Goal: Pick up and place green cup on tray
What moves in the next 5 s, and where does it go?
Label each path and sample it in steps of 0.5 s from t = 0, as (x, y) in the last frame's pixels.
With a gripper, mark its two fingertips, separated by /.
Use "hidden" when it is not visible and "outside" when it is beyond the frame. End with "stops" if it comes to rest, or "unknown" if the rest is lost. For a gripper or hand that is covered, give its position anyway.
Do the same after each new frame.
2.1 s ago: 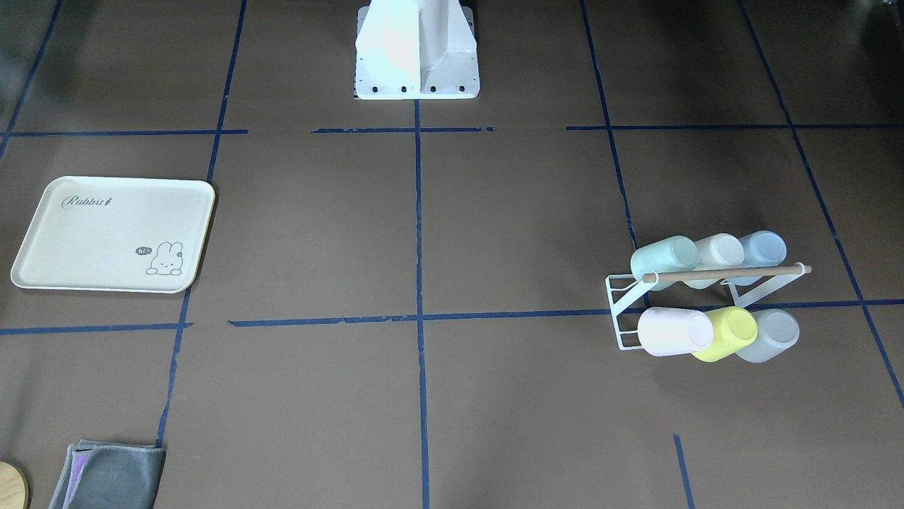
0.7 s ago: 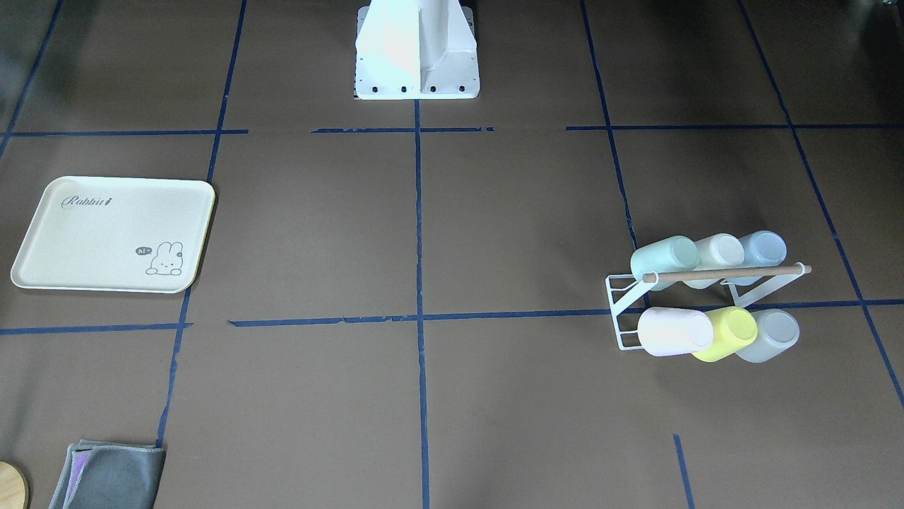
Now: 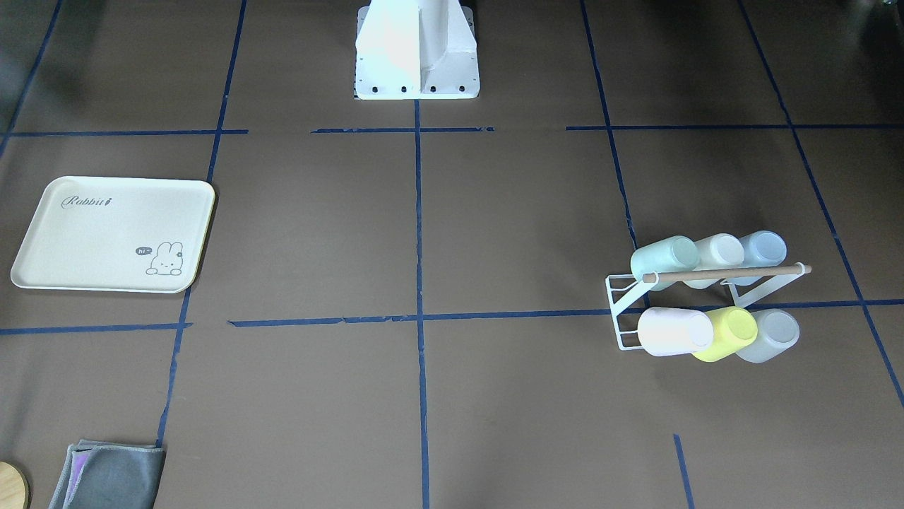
white rabbit tray: (114, 233) (114, 233) (114, 233) (114, 233) (114, 233) (114, 233) (114, 233) (114, 233) (122, 230) (134, 226) (192, 228)
robot's right gripper: outside outside outside (1, 220)/outside (36, 223)/outside (56, 223)/(11, 225) (60, 225)/(18, 227) (54, 227)/(27, 228) (44, 227)/(37, 228) (49, 223)/(47, 223) (58, 207)/(56, 207)

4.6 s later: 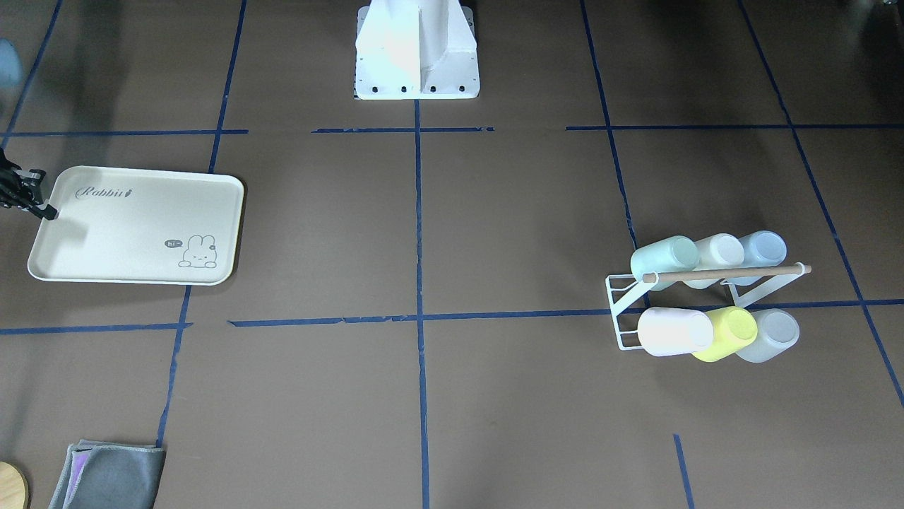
white rabbit tray: (137, 225) (215, 230) (292, 235) (358, 238) (407, 240) (410, 240) stops
robot's left gripper: outside outside outside outside outside outside outside outside outside outside/(871, 143) outside/(826, 137)
robot's right gripper: (54, 218)/(51, 218) (72, 210)/(70, 210) (187, 221)/(185, 221) (285, 230)/(283, 230) (324, 230)/(321, 230) (332, 225)/(330, 225) (346, 221)/(318, 225) (328, 226)/(281, 230) (278, 220)/(225, 217) (232, 216)/(177, 213) (200, 221)/(142, 218)

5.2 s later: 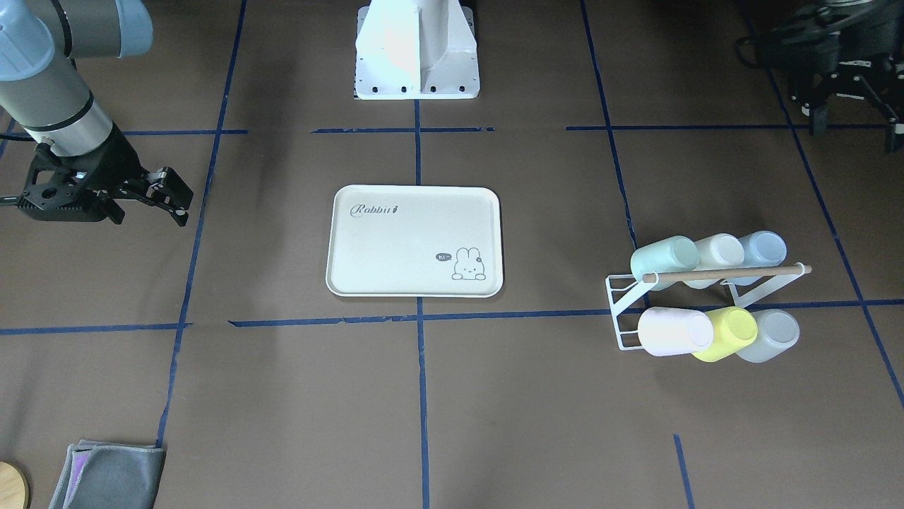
robot's left gripper: (886, 149)/(818, 133) (783, 141)/(756, 122) (716, 180)/(722, 153) (663, 209)/(682, 178) (643, 222)/(667, 190) (635, 242)/(661, 211) (633, 254)/(662, 225) (647, 264)/(677, 234) (646, 271)/(677, 240) (643, 277)/(673, 247) (641, 278)/(671, 248)
robot's right gripper: (184, 222)/(125, 220) (165, 224)/(105, 223) (156, 226)/(96, 225) (154, 227)/(94, 226) (145, 228)/(84, 228) stops

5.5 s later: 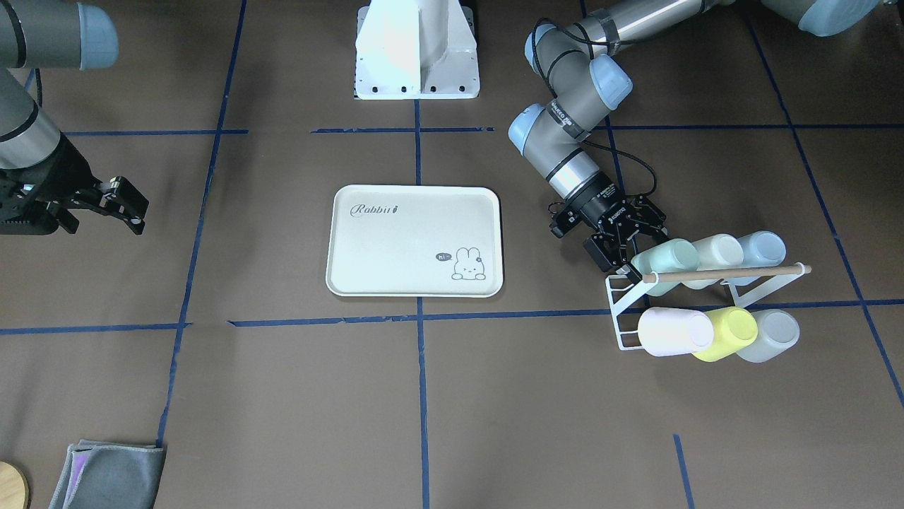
pale green cup: (664, 264) (665, 263) (665, 262) (665, 262) (665, 262) (666, 261) (668, 260) (669, 259) (674, 255) stops
robot's left gripper: (642, 280)/(671, 251) (646, 282)/(676, 252) (658, 280)/(687, 249) (656, 278)/(686, 247) (654, 279)/(684, 248) (653, 280)/(685, 249) (655, 279)/(684, 251) (660, 278)/(682, 256) (665, 275)/(687, 253) stops

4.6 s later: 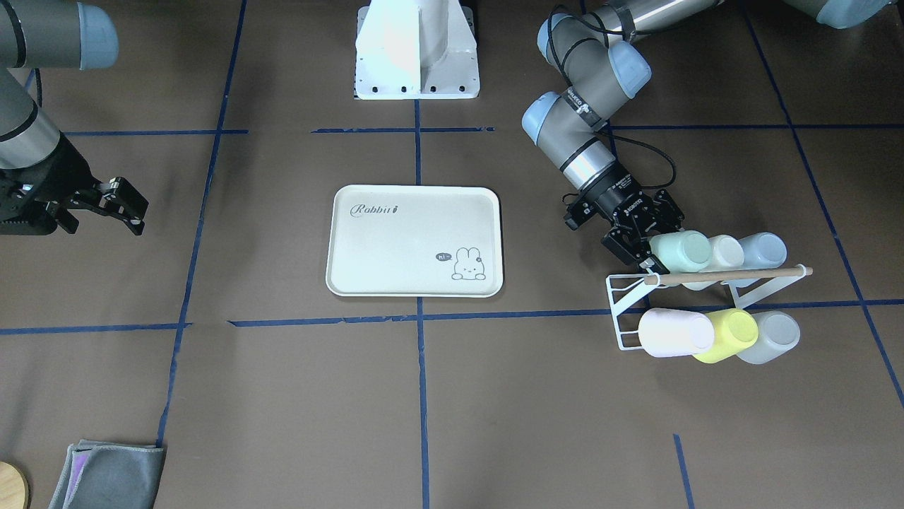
pale green cup: (678, 253) (679, 249) (685, 238) (691, 226) (683, 209) (666, 188) (646, 168) (605, 168) (567, 169) (529, 169) (496, 171)
robot's left gripper: (667, 274)/(689, 252) (667, 269)/(690, 247) (678, 257)/(701, 236) (679, 248)/(703, 226) (683, 222)/(706, 203) (677, 186)/(692, 175) (640, 181)/(637, 178) (608, 179)/(587, 178) (579, 183)/(547, 180) (544, 186)/(507, 180) (513, 187)/(475, 178)
robot's right gripper: (140, 230)/(79, 230) (140, 231)/(79, 230) (139, 231)/(79, 230) (139, 232)/(78, 230) (140, 232)/(79, 230) (137, 232)/(76, 231) (133, 233)/(72, 231) (128, 235)/(66, 232) (126, 235)/(64, 233) (121, 237)/(60, 234) (119, 238)/(57, 235)

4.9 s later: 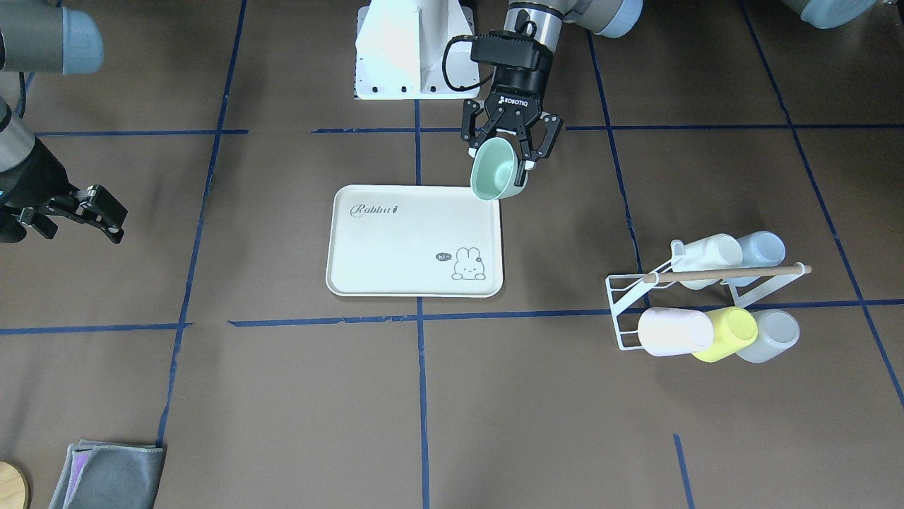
pale green cup: (497, 170) (486, 178) (474, 186) (463, 194) (455, 202) (446, 211) (439, 218) (432, 226) (425, 233) (422, 239) (422, 245)
robot's left gripper: (516, 186)/(478, 177) (503, 206)/(466, 196) (493, 208)/(456, 198) (477, 210)/(441, 199) (461, 217)/(426, 207) (459, 229)/(423, 220) (453, 238)/(418, 229) (441, 244)/(406, 235) (439, 252)/(404, 242) (439, 252)/(401, 241) (446, 250)/(396, 235)

